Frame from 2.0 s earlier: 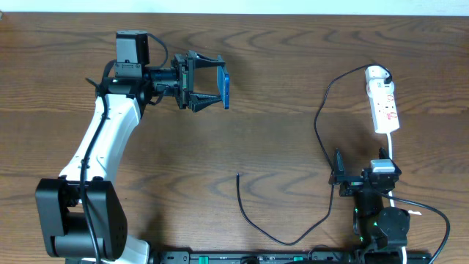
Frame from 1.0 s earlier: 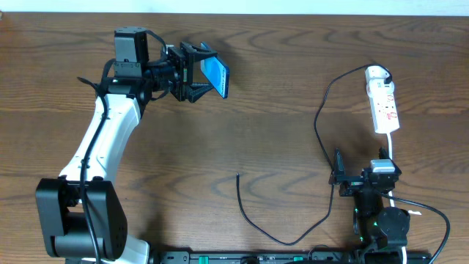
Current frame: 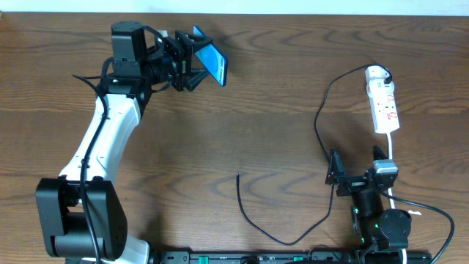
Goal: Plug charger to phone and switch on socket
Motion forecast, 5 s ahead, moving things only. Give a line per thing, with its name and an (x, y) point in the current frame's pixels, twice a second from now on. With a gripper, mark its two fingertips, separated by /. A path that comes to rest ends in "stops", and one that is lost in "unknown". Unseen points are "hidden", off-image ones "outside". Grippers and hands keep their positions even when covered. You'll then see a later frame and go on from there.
blue Galaxy phone: (210, 56) (211, 52) (217, 53) (227, 56) (238, 58) (246, 60) (246, 58) (248, 58) (254, 60) (260, 61) (261, 62)
robot's left gripper: (208, 65)/(211, 40) (208, 61)/(211, 36) (216, 62)/(220, 38) (225, 64)/(230, 40) (238, 68)/(244, 45) (241, 69)/(248, 46) (241, 68)/(248, 44) (242, 69)/(249, 45) (247, 71)/(255, 47) (253, 74)/(261, 51) (255, 75)/(263, 52)
robot's right gripper: (333, 149)/(372, 145) (322, 147)/(360, 135) (293, 112)/(319, 88) (278, 109)/(298, 91) (258, 107)/(288, 92) (254, 98)/(284, 88) (245, 93)/(277, 81) (239, 85)/(271, 73) (242, 83)/(269, 73) (244, 81)/(271, 72) (248, 79)/(269, 72)

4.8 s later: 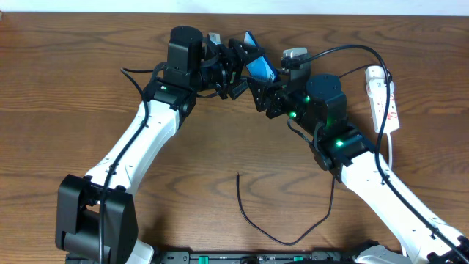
blue Galaxy phone: (261, 62) (261, 62) (260, 62) (260, 65) (260, 67) (269, 61) (277, 56) (287, 50) (282, 41) (270, 35) (261, 40)
robot's left gripper: (255, 75)/(263, 52) (255, 75)/(263, 52) (255, 75)/(263, 52) (254, 74)/(263, 51) (253, 77)/(264, 47) (253, 77)/(264, 47) (254, 78)/(264, 48) (224, 50)/(228, 22) (224, 49)/(228, 23) (231, 46)/(237, 19) (233, 44)/(238, 16)
robot's right gripper: (247, 79)/(269, 72) (252, 77)/(265, 73) (256, 76)/(262, 74) (262, 74)/(262, 74) (261, 75)/(261, 75) (263, 74)/(263, 74) (284, 63)/(284, 63) (300, 58)/(300, 58) (288, 43)/(288, 43) (273, 47)/(273, 47) (263, 52)/(263, 52)

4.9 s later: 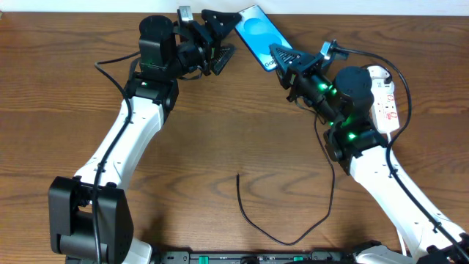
blue Galaxy phone: (263, 38) (254, 45) (247, 51) (247, 51) (247, 51) (248, 53) (222, 45) (191, 44) (167, 51) (149, 57) (149, 57)
robot's left gripper: (234, 44)/(239, 17) (237, 45)/(242, 17) (238, 43)/(242, 20) (239, 35)/(240, 28) (240, 32)/(240, 31) (240, 33)/(240, 32) (218, 26)/(218, 24) (164, 25)/(164, 24) (146, 33)/(145, 32) stops
robot's right gripper: (267, 50)/(267, 50) (254, 58)/(254, 58) (252, 59)/(252, 59) (251, 60)/(251, 60) (251, 62)/(251, 62) (251, 47)/(249, 74) (251, 46)/(249, 76) (247, 50)/(251, 73) (224, 47)/(238, 64) (217, 86)/(235, 96) (227, 130)/(260, 136)

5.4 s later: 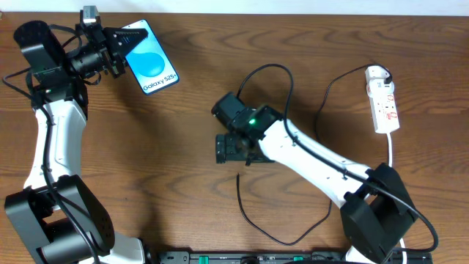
black charger cable: (328, 161) (328, 161) (328, 161) (328, 161) (328, 161) (328, 161) (328, 161) (328, 161) (328, 161) (328, 161) (316, 161)
robot's right gripper: (225, 154)/(260, 155) (227, 170)/(261, 170) (228, 176)/(259, 176) (231, 183)/(261, 183) (237, 187)/(260, 187) (236, 183)/(256, 183) (242, 181)/(250, 182) (244, 182)/(249, 182) (247, 182)/(247, 182) (246, 179)/(246, 179) (202, 170)/(202, 170)

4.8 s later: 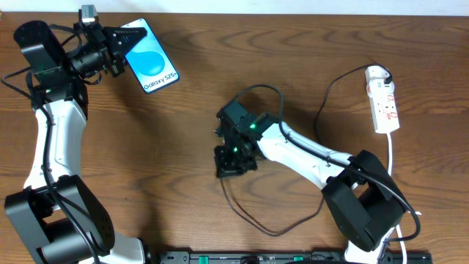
blue Galaxy phone: (149, 56) (132, 51) (123, 49) (127, 50) (142, 51) (147, 51) (151, 53) (153, 54) stops
black charger cable: (322, 161) (306, 161) (296, 158) (289, 151) (284, 147) (281, 145) stops
robot's left gripper: (145, 33)/(145, 32) (127, 27)/(127, 26) (119, 24)/(119, 23) (124, 25)/(123, 25) (147, 24)/(147, 23) (148, 24)/(147, 23) (155, 26)/(155, 26) (156, 27)/(155, 26) (156, 27)/(155, 26) (159, 27)/(159, 26) (161, 27)/(161, 26)
robot's right gripper: (220, 174)/(220, 174) (188, 162)/(188, 162) (177, 153)/(177, 153) (178, 127)/(178, 127) (175, 122)/(175, 122) (173, 117)/(173, 117) (172, 114)/(172, 114) stops

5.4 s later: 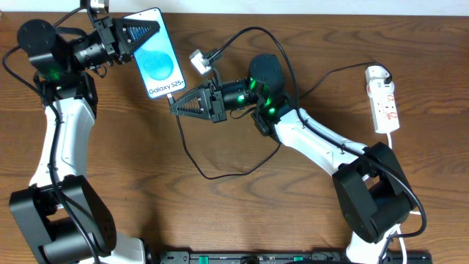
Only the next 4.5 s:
robot's left gripper: (158, 26)/(158, 26) (158, 26)/(158, 26) (158, 25)/(158, 25) (161, 25)/(161, 25) (162, 27)/(162, 27) (163, 27)/(163, 27) (163, 27)/(163, 27) (162, 27)/(162, 26) (163, 27)/(163, 26) (167, 30)/(167, 30)
robot's right gripper: (172, 112)/(172, 112) (173, 110)/(173, 110) (173, 109)/(173, 109) (173, 109)/(173, 109) (173, 110)/(173, 110) (173, 110)/(173, 110) (173, 109)/(173, 109) (173, 106)/(173, 106) (173, 105)/(173, 105) (174, 98)/(175, 97)

